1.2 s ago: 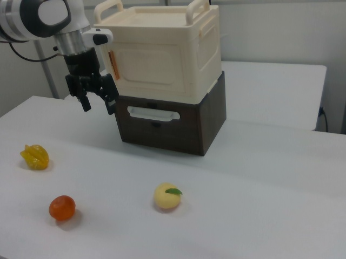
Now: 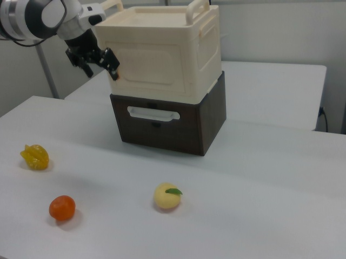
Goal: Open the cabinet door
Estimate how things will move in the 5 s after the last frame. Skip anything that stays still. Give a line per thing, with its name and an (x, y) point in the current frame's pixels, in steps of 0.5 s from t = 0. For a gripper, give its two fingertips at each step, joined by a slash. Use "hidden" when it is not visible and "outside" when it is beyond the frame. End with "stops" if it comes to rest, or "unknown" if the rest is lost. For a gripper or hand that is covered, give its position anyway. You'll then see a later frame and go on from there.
gripper: (116, 79)/(93, 76) (118, 66)/(97, 65) (124, 61)/(104, 61) (122, 62)/(109, 63) (120, 68)/(109, 69) (120, 68)/(109, 69) (119, 66)/(109, 66) (118, 63)/(111, 63) (117, 68)/(110, 68) (115, 71)/(111, 71) (117, 71)/(109, 71)

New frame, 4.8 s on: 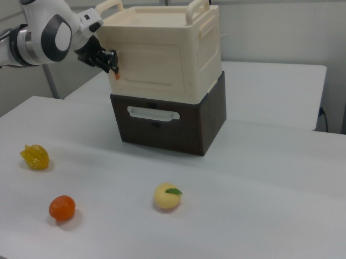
cream cabinet door with orange handle: (146, 69) (146, 69) (146, 69) (145, 69) (143, 70) (142, 71) (142, 72) (141, 73) (142, 76) (143, 80) (145, 84)
gripper: (117, 71)/(109, 71) (117, 65)/(109, 66) (116, 65)/(112, 65) (114, 68)/(110, 68) (113, 79)/(105, 79) (108, 80)/(87, 79) (100, 52)/(77, 53) (103, 41)/(80, 42) (105, 53)/(83, 53) (99, 65)/(77, 65) (98, 85)/(76, 85)

